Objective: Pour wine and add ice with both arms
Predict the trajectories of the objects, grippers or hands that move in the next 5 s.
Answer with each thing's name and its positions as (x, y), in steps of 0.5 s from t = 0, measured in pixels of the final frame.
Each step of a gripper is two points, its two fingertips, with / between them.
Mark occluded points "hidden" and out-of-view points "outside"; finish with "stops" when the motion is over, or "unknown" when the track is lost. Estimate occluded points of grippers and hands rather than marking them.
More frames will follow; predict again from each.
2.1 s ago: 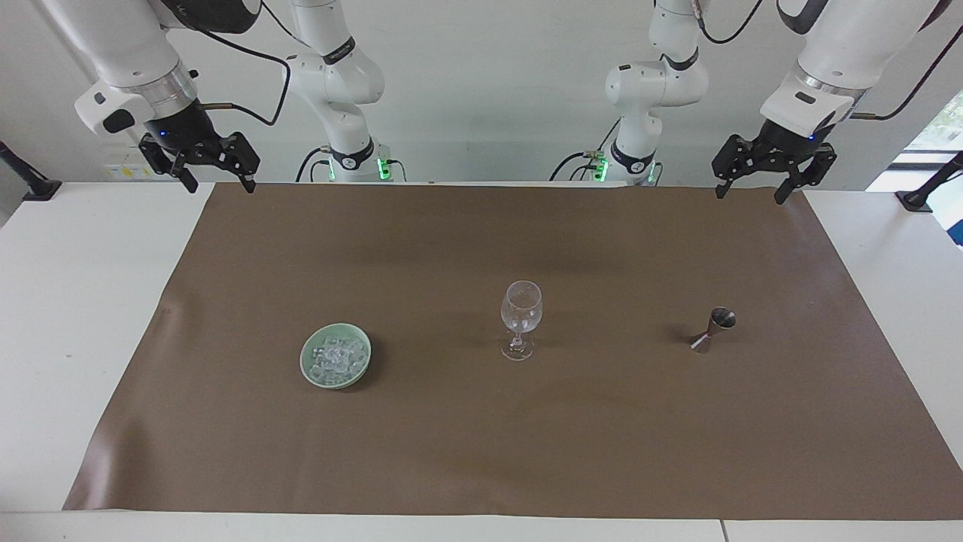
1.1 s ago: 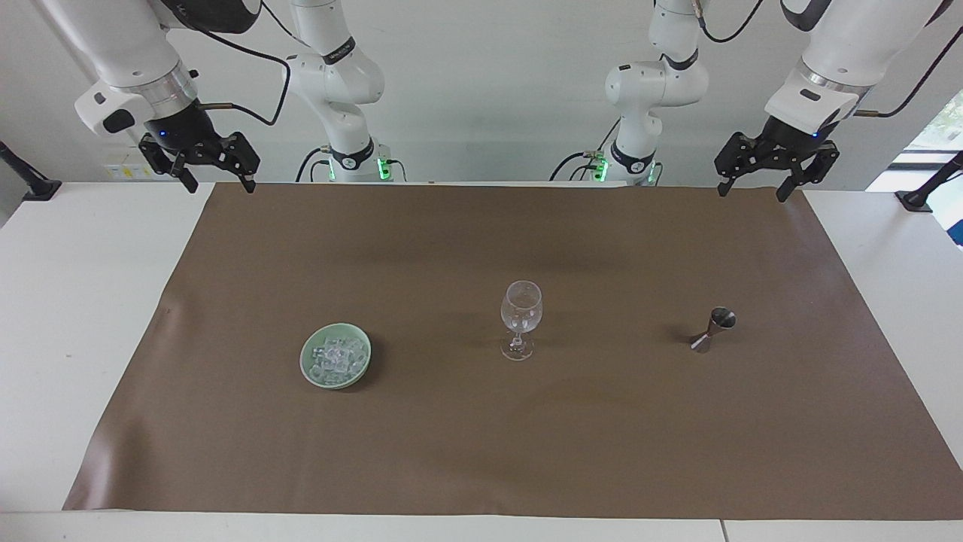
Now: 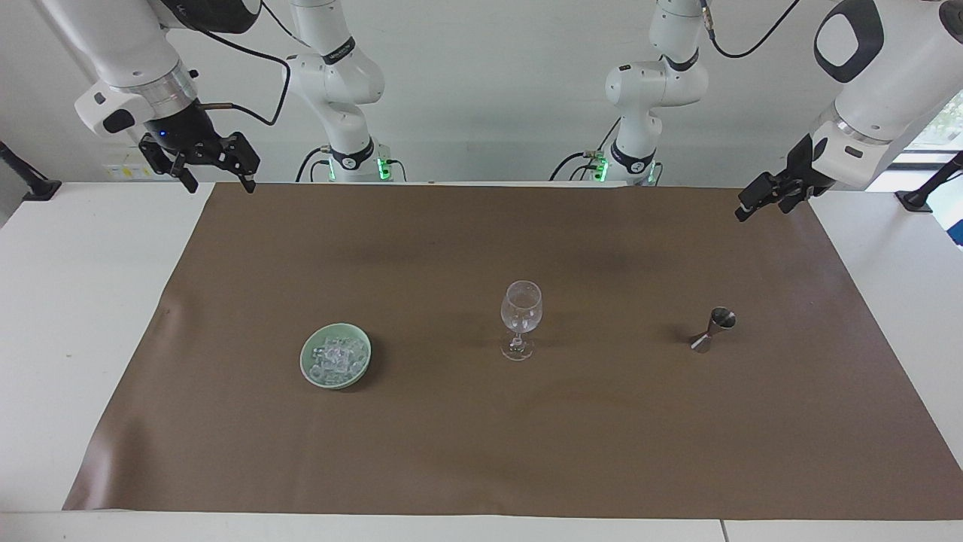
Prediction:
robot's left gripper: (743, 217)/(783, 209) (759, 220)/(784, 204) (772, 242)/(779, 218) (787, 282)/(775, 249) (793, 312)/(770, 275) (777, 333)/(750, 296) (754, 336)/(727, 301) (736, 342)/(708, 308) (726, 347)/(698, 313) stops

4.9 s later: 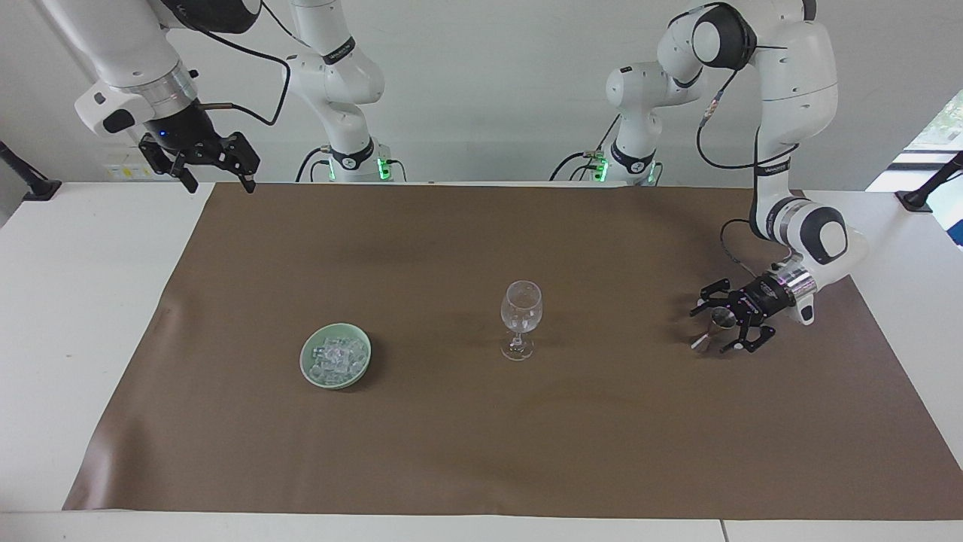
metal jigger: (712, 330) (712, 330) (712, 330) (712, 330) (712, 330) (712, 330) (713, 330) (719, 327) (711, 321) (680, 310) (644, 299)
robot's left gripper: (722, 351)/(694, 317) (717, 350)/(694, 323) (714, 349)/(694, 326) (711, 347)/(696, 329) (708, 345)/(697, 332) (706, 343)/(699, 335) (707, 343)/(700, 335) (712, 343)/(705, 335) (705, 337)/(697, 328) (674, 330)/(666, 321) (639, 318)/(632, 309)

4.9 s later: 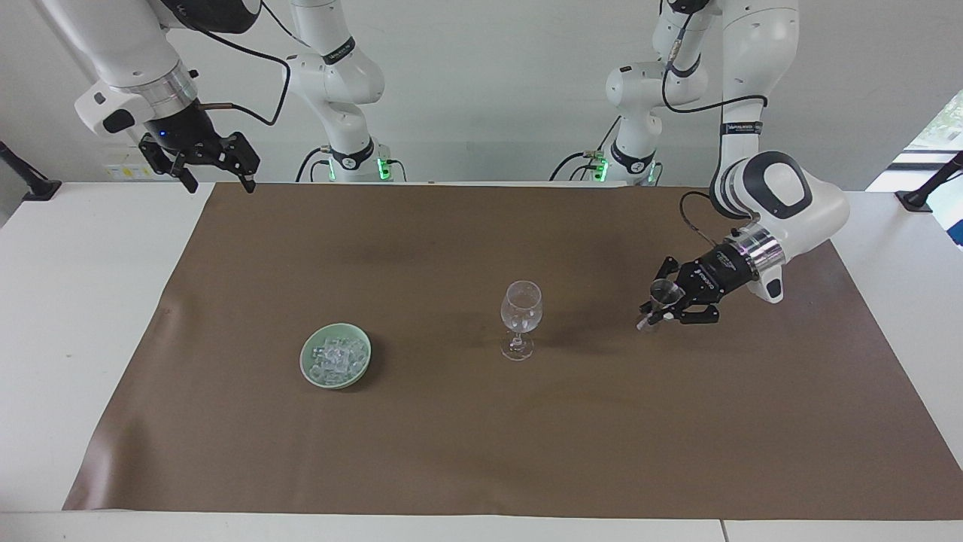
metal jigger: (656, 303) (614, 291) (585, 288) (574, 289) (566, 289) (564, 292) (560, 294) (562, 297) stops
robot's left gripper: (651, 322)/(644, 313) (610, 311)/(603, 301) (583, 307)/(577, 298) (574, 308)/(567, 300) (566, 308)/(559, 300) (565, 311)/(558, 304) (560, 313)/(553, 306) (565, 318)/(559, 312) stops

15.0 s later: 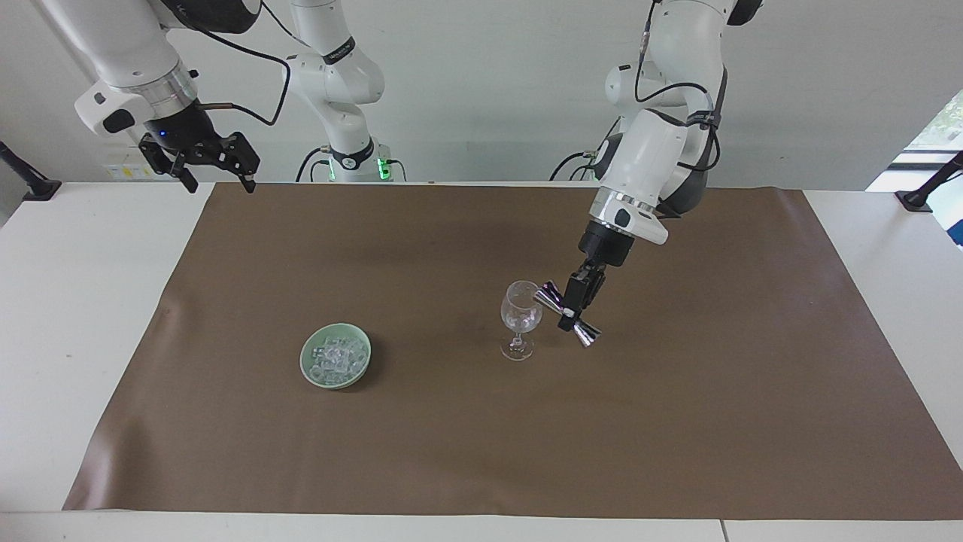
metal jigger: (567, 313) (567, 313) (567, 313) (567, 313) (565, 312) (592, 315) (616, 313) (634, 305) (678, 303) (696, 311) (719, 323)
robot's left gripper: (565, 329)/(568, 327) (565, 329)/(568, 327) (565, 329)/(568, 327) (565, 329)/(568, 327) (563, 329)/(567, 327) (587, 332)/(590, 328) (611, 329)/(613, 323) (632, 320)/(631, 312) (672, 319)/(668, 309) (688, 327)/(682, 318) (715, 337)/(708, 328)
robot's right gripper: (196, 189)/(249, 189) (196, 189)/(249, 189) (196, 189)/(249, 189) (196, 189)/(249, 189) (189, 188)/(242, 189) (186, 187)/(239, 189) (229, 199)/(277, 208) (284, 254)/(328, 263) (302, 301)/(342, 312) (302, 323)/(342, 334) (317, 341)/(351, 351)

